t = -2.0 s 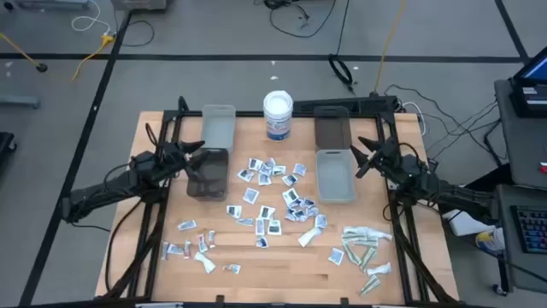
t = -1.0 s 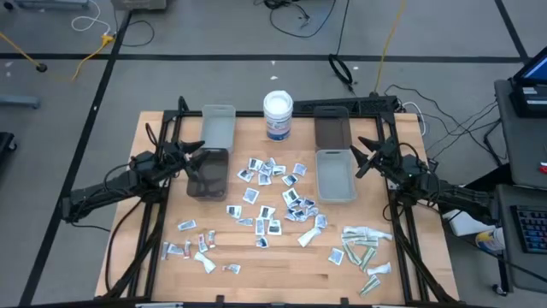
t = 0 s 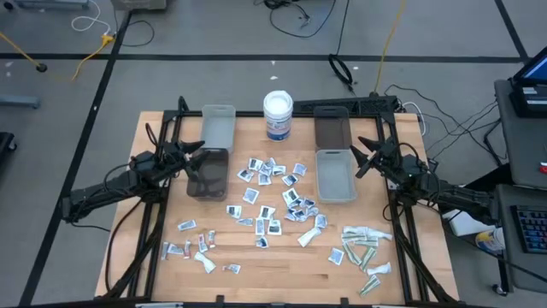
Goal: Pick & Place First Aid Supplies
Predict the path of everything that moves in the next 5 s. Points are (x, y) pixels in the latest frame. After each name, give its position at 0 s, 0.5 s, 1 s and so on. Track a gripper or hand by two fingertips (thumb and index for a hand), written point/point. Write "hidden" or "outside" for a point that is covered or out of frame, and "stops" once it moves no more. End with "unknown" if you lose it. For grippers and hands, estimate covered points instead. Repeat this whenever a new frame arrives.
robot's right gripper: (351, 146)/(359, 139) (351, 146)/(359, 139) (351, 146)/(359, 139) (351, 146)/(359, 139) (351, 146)/(359, 139) (351, 146)/(359, 139) (353, 140)/(361, 133) (346, 162)/(351, 152) (363, 177)/(367, 167) (370, 196)/(374, 185) (375, 218)/(379, 206)

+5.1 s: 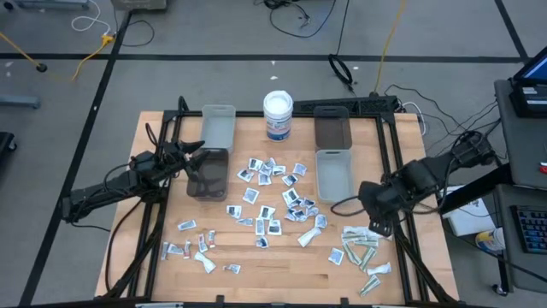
robot's right gripper: (373, 218)/(377, 206) (353, 236)/(359, 224) (345, 250)/(355, 244) (345, 258)/(355, 252) (348, 259)/(355, 254) (348, 256)/(351, 254) (348, 254)/(348, 254) (345, 247)/(345, 247) (350, 244)/(350, 244) (350, 251)/(350, 251) (342, 240)/(342, 240)

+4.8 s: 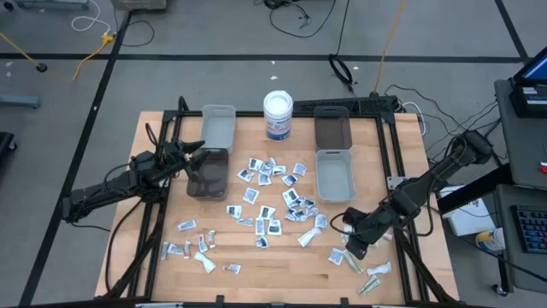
human hand: outside outside outside outside outside outside (332, 306)/(336, 300) (333, 306)/(336, 297) (341, 306)/(347, 302) outside outside
robot's right gripper: (347, 248)/(347, 248) (348, 227)/(348, 227) (353, 219)/(353, 219) (341, 197)/(341, 197) (338, 151)/(338, 151) (342, 123)/(342, 123) (333, 131)/(333, 131) (332, 133)/(336, 131) (332, 130)/(340, 124) (351, 143)/(358, 138) (363, 160)/(370, 154)

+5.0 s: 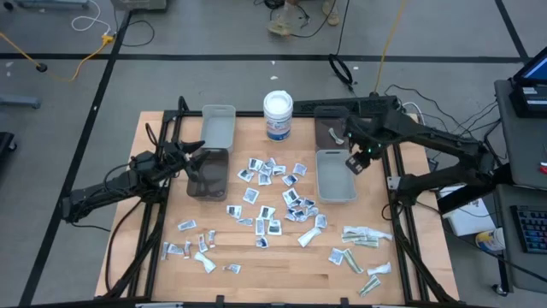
robot's right gripper: (363, 160)/(370, 154) (360, 191)/(368, 185) (359, 233)/(366, 227) (354, 250)/(362, 245) (353, 265)/(361, 259) (352, 268)/(358, 262) (356, 265)/(357, 264) (356, 241)/(356, 241) (344, 213)/(344, 213) (340, 167)/(340, 167) (351, 143)/(351, 143)

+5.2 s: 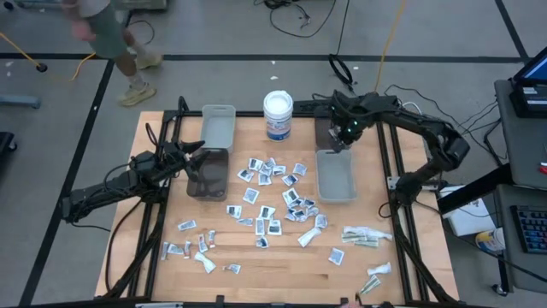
human hand: (352, 306)/(359, 302) (338, 294)/(346, 278) (327, 285)/(333, 267) (327, 285)/(334, 267) (340, 299)/(350, 281) outside outside outside outside outside outside
robot's right gripper: (347, 139)/(347, 139) (339, 125)/(339, 125) (340, 128)/(340, 128) (337, 129)/(342, 126) (342, 125)/(348, 121) (350, 142)/(356, 138) (361, 178)/(365, 173) (365, 211)/(367, 206) (369, 251)/(369, 245) (384, 278)/(383, 272) (382, 280)/(382, 274)

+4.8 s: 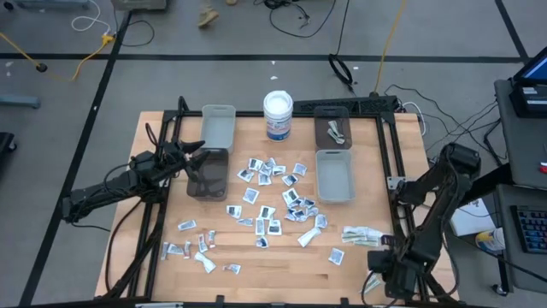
crumpled white sachet: (379, 269) hidden hidden hidden hidden hidden hidden hidden hidden (339, 121) (338, 127)
human hand: outside outside outside outside outside outside outside outside outside (374, 306)/(383, 299) (361, 305)/(370, 295)
robot's right gripper: (384, 279)/(384, 273) (379, 277)/(379, 272) (378, 274)/(378, 274) (383, 265)/(383, 265) (381, 250)/(381, 250) (372, 231)/(372, 231) (351, 198)/(351, 198) (345, 165)/(345, 165) (357, 139)/(357, 139) (340, 119)/(340, 119) (339, 115)/(339, 115)

